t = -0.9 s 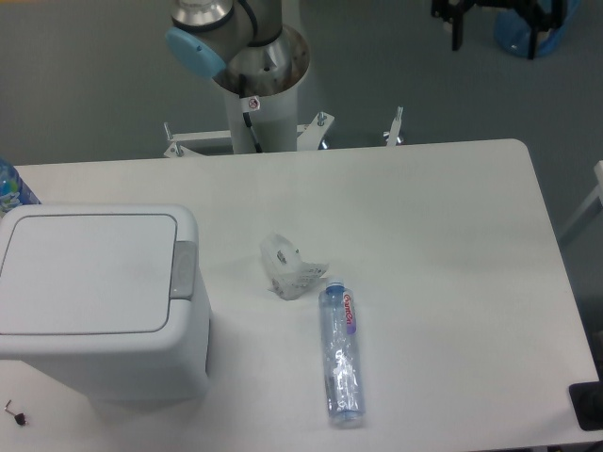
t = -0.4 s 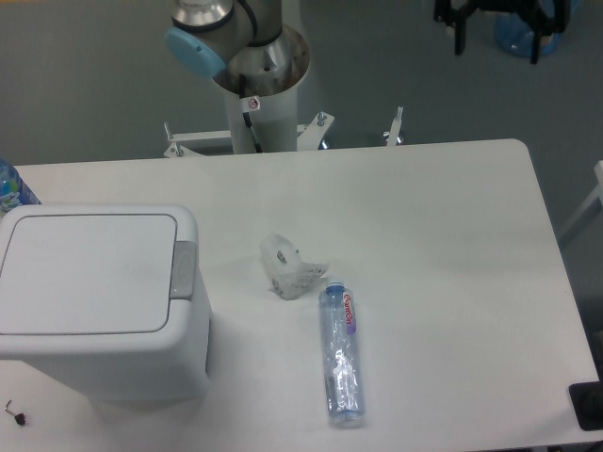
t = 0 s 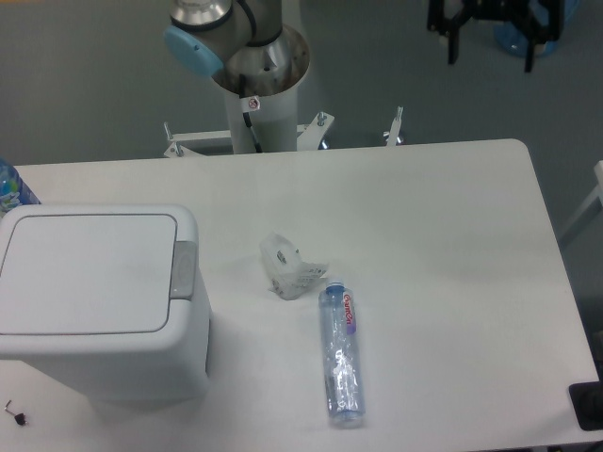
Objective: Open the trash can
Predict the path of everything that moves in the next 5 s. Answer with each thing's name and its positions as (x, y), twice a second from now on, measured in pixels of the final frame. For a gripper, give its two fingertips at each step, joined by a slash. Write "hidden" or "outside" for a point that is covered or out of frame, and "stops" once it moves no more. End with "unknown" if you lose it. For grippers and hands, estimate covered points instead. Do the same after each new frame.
gripper: (532, 63)/(460, 57) (501, 119)/(426, 122) (428, 169)/(353, 173) (357, 212)/(283, 205) (307, 251)/(234, 238) (284, 272)/(211, 259) (275, 276)/(203, 263) (264, 280)/(192, 267) stops

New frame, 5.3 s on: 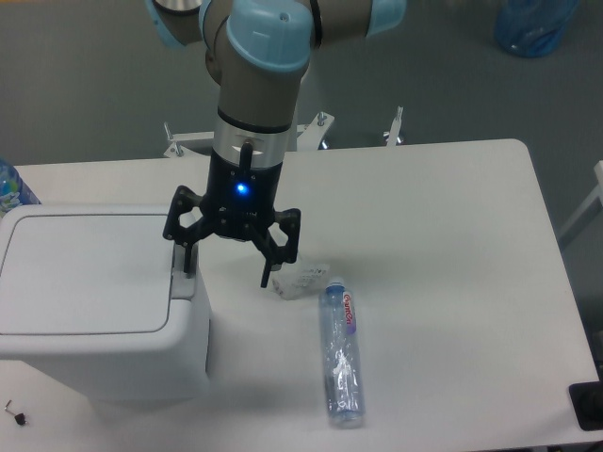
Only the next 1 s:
white trash can lid: (88, 273) (54, 265) (21, 256)

